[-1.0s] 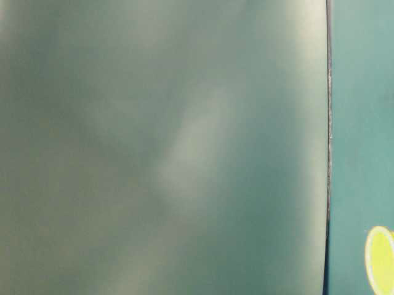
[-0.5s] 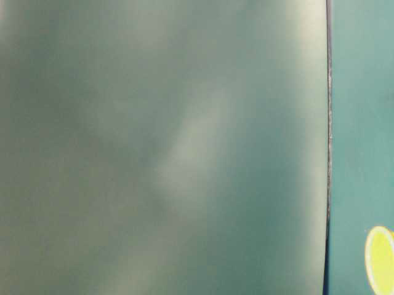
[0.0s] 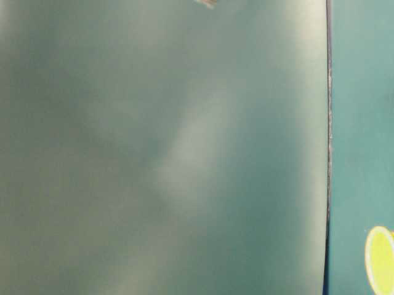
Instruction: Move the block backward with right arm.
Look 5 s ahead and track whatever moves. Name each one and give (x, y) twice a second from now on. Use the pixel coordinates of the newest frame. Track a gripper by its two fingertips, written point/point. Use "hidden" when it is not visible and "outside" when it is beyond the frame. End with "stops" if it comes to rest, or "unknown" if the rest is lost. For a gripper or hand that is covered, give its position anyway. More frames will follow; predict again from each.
orange block: hidden hidden hidden hidden hidden (357, 69) (331, 75) (286, 85) (266, 82) (248, 93) (246, 98)
robot gripper: outside (332, 41)/(318, 50) outside outside outside (366, 66)/(351, 70) (339, 74)/(327, 75) (291, 86)/(284, 85) (270, 84)/(265, 81) (250, 97)/(248, 88) (248, 102)/(246, 92)

